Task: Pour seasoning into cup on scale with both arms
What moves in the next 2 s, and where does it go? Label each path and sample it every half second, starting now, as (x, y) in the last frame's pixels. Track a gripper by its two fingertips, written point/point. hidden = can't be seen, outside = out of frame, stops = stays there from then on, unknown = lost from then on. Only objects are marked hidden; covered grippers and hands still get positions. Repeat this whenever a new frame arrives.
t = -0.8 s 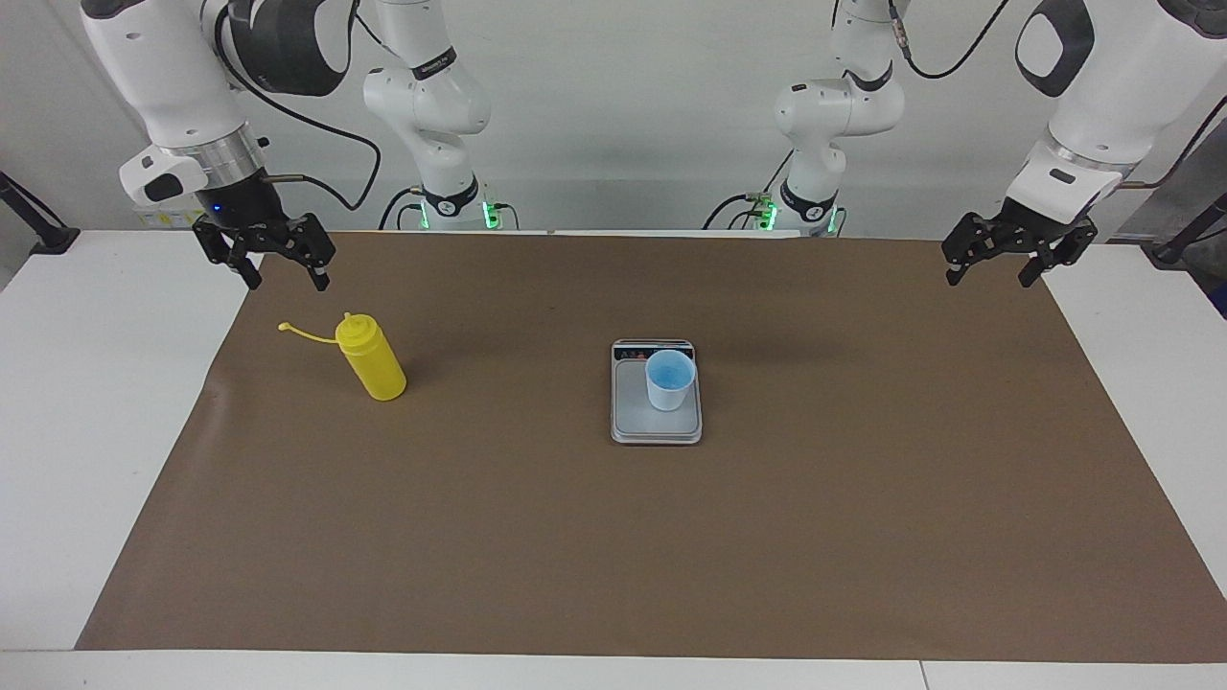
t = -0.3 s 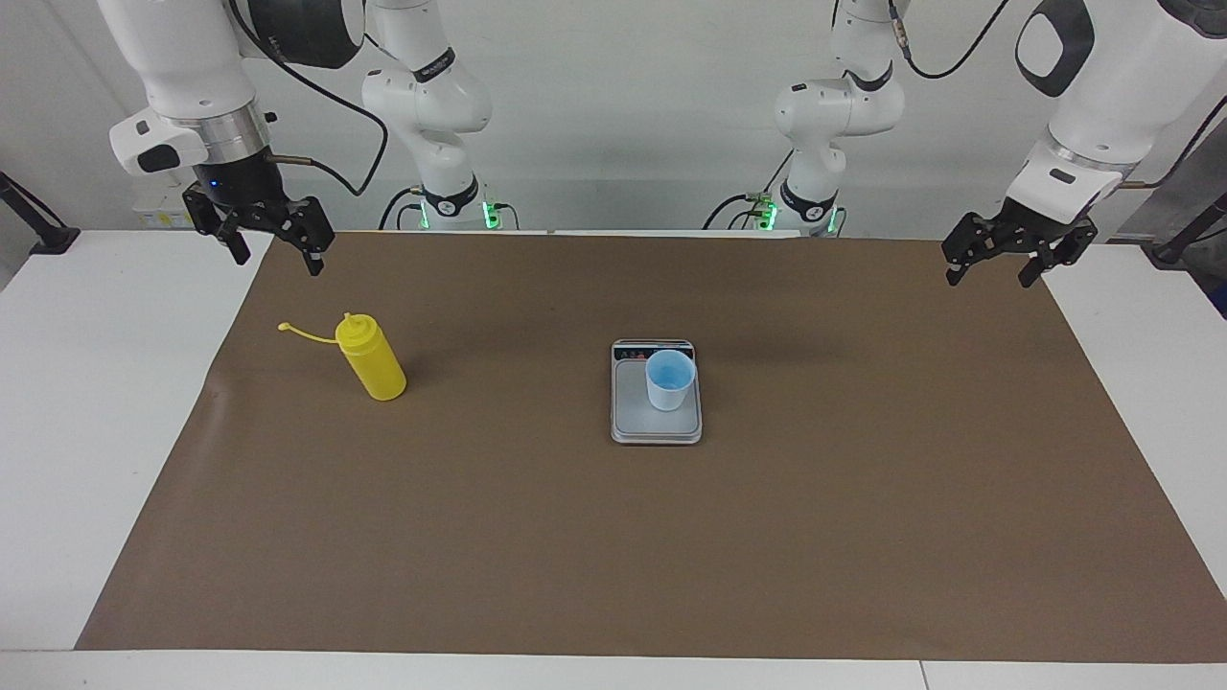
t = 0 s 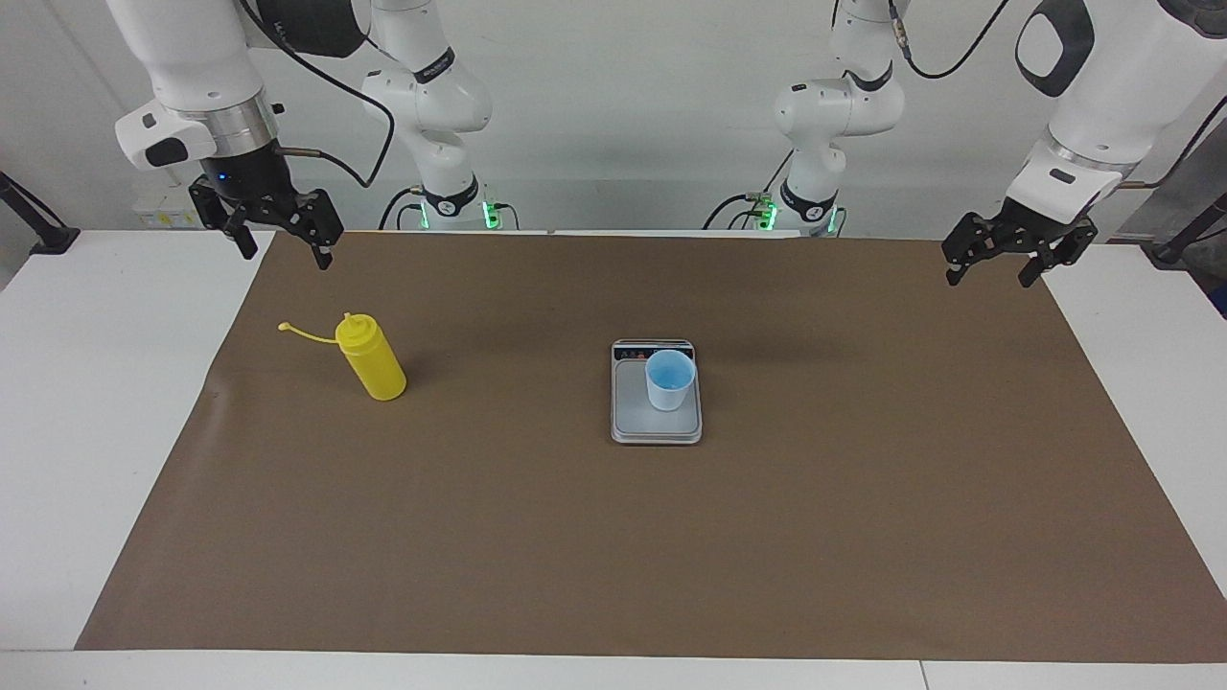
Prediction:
robot's right gripper: (252, 253)/(321, 264) (304, 245)/(372, 257) (314, 252)/(381, 263) (310, 243)/(376, 253) (314, 244)/(380, 253)

